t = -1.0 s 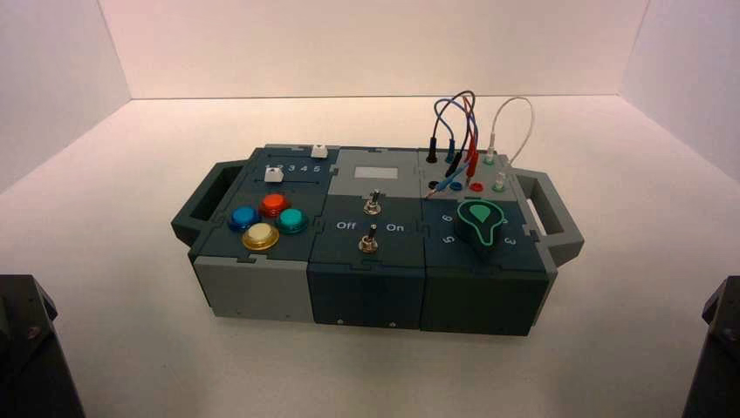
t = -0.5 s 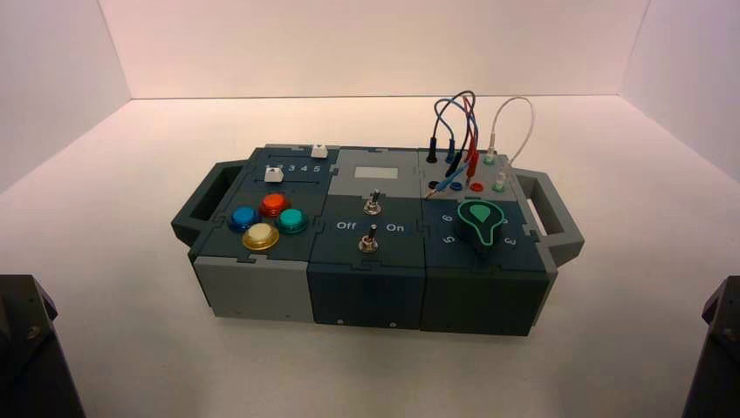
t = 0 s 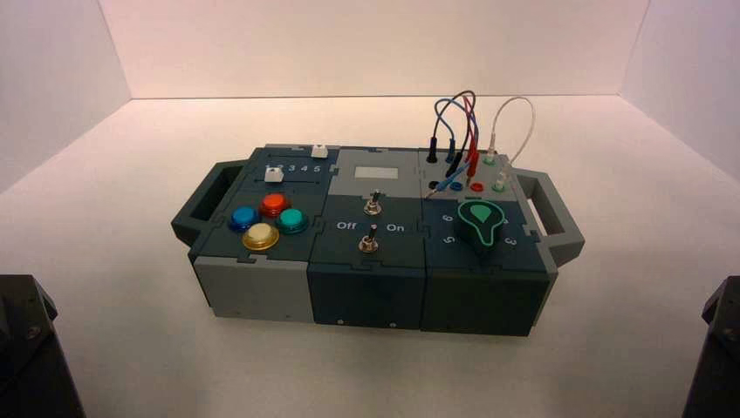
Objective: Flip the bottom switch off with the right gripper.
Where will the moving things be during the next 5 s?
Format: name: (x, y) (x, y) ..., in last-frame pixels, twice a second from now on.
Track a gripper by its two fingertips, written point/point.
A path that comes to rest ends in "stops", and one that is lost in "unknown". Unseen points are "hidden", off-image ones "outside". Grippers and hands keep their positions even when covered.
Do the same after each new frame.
robot's left gripper: outside (108, 51)/(109, 51) (157, 132)/(157, 132) (194, 160)/(194, 160) (217, 199)/(217, 199) (223, 201)/(223, 201) (226, 201)/(226, 201) (233, 204)/(234, 204) stops
robot's right gripper: outside (593, 25)/(594, 25) (511, 67)/(512, 67) (460, 126)/(461, 126) (455, 133)/(455, 133) (429, 190)/(430, 190) (428, 200)/(429, 201) (420, 209)/(421, 209) (404, 209)/(405, 210) (377, 242)/(378, 242) (376, 247)/(377, 247)

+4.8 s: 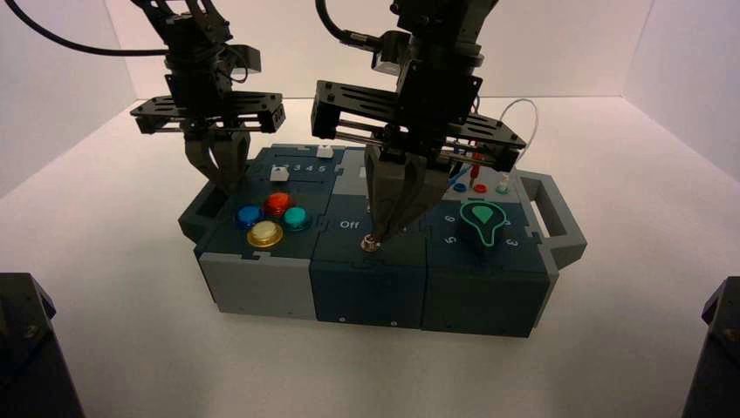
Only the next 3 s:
robot's right gripper: (373, 242)/(375, 242) (390, 257)/(392, 257) (388, 240)/(389, 240) (383, 239)/(384, 239) (376, 233)/(378, 233) (374, 236)/(375, 236) (358, 244)/(358, 244)

